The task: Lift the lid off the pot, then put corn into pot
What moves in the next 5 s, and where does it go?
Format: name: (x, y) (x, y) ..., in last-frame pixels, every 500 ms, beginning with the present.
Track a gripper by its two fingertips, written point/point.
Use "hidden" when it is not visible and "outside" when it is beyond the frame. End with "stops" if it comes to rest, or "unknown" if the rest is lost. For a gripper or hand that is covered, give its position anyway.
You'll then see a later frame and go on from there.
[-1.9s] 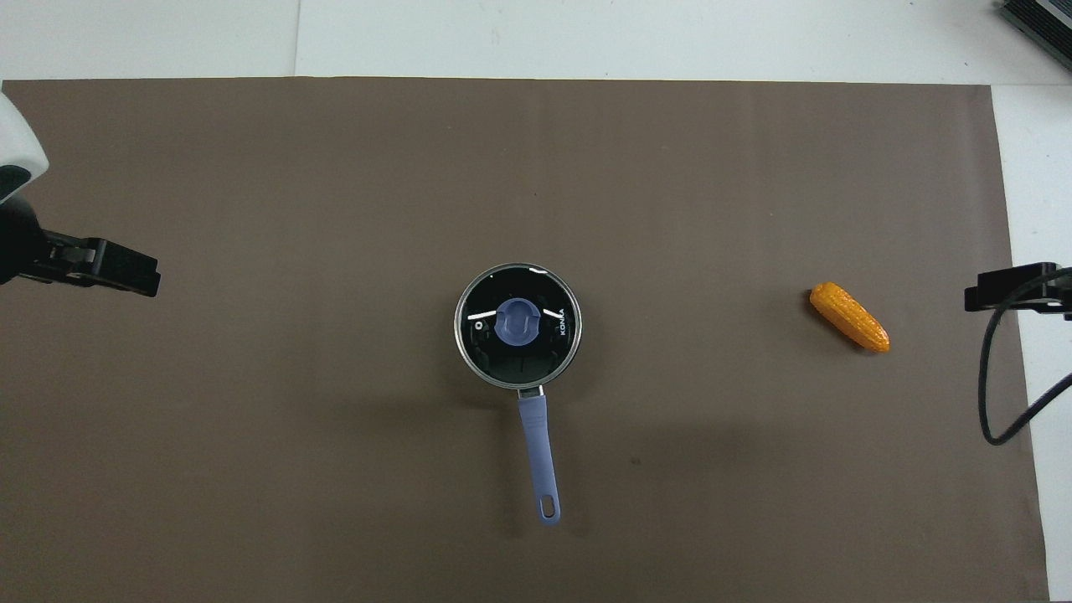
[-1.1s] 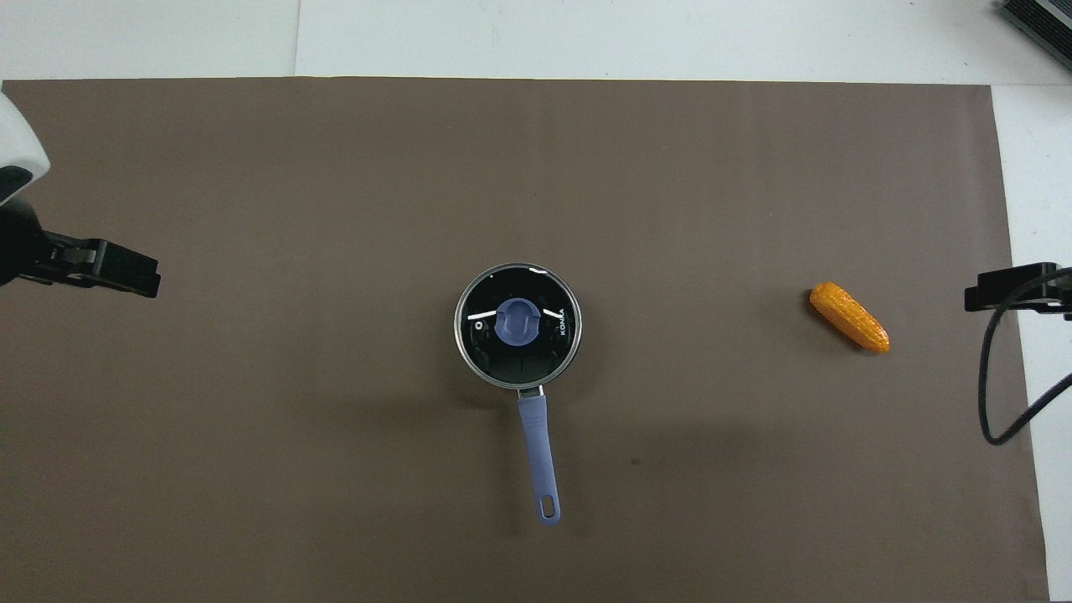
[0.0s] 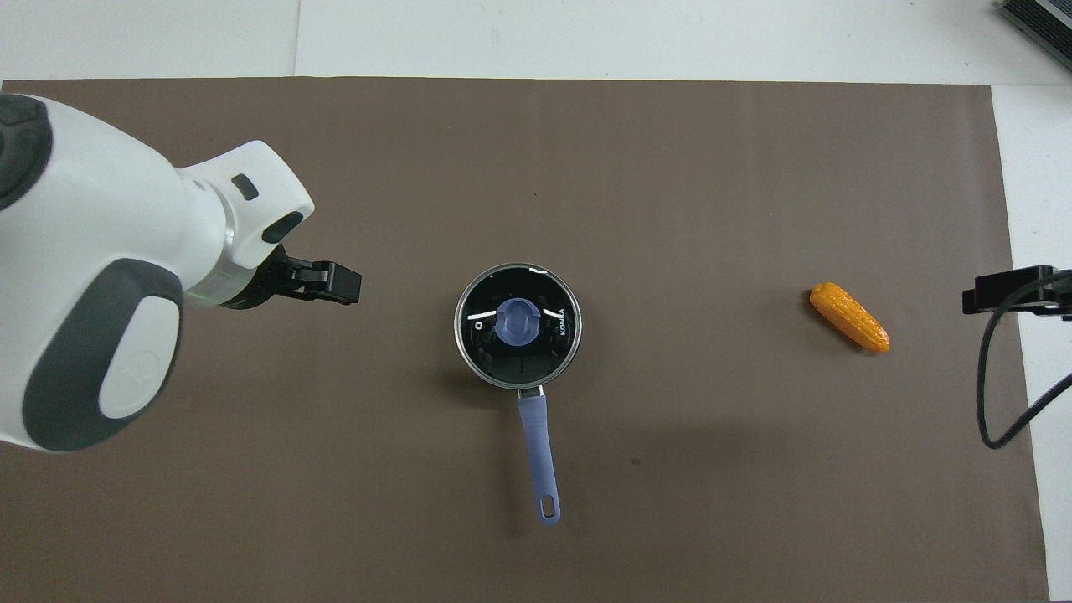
glass lid with blue knob: (518, 325) (518, 325) (518, 325) (518, 325) (518, 325) (516, 321) (510, 310) (484, 287) (366, 253) (239, 238) (132, 250)
yellow corn cob: (849, 317) (849, 317) (849, 317) (849, 317) (849, 317) (848, 317) (848, 314) (864, 289) (843, 274) (745, 285) hidden
robot's left gripper: (342, 291)/(262, 284) (470, 312)/(397, 306) (546, 333)/(480, 329) (546, 328)/(480, 325) (541, 323)/(487, 320) (527, 318)/(495, 316) (521, 303)/(489, 301) (500, 280)/(465, 279) (387, 251)/(350, 250) (250, 238)/(212, 234) (142, 249)/(105, 243)
robot's right gripper: (1065, 308)/(971, 302) (1039, 302)/(957, 327) (942, 280)/(893, 324) (889, 290)/(854, 334) (874, 298)/(841, 339) (864, 299)/(836, 334) (850, 308)/(837, 323) (865, 286)/(848, 299) (849, 271)/(824, 277) (741, 287)/(712, 290) (588, 312)/(561, 312)

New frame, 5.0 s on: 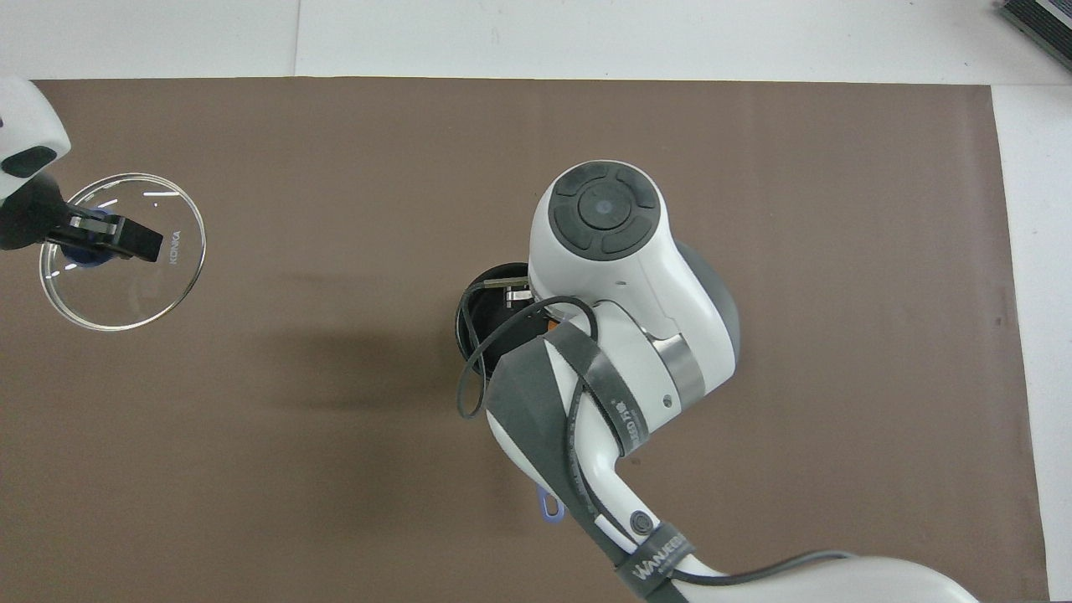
glass lid with blue knob: (122, 251) (143, 291) (185, 320) (203, 335) stops
robot's left gripper: (136, 253)/(99, 247) (158, 292)/(125, 287) (197, 319)/(168, 316) (215, 335)/(187, 333) (218, 337)/(190, 335) (229, 332)/(169, 327) (211, 302)/(146, 299) (174, 270)/(100, 267) (127, 270)/(43, 266) (93, 277)/(1, 272) (76, 278)/outside
robot's right gripper: (579, 311)/(552, 312) (534, 313)/(509, 314) (530, 310)/(506, 311) (535, 320)/(511, 321) (549, 321)/(494, 322) (640, 262)/(569, 260) (798, 236)/(715, 233) (968, 254)/(869, 245) (1062, 287)/(958, 286) (1042, 297)/(942, 296) (1050, 297)/(950, 294)

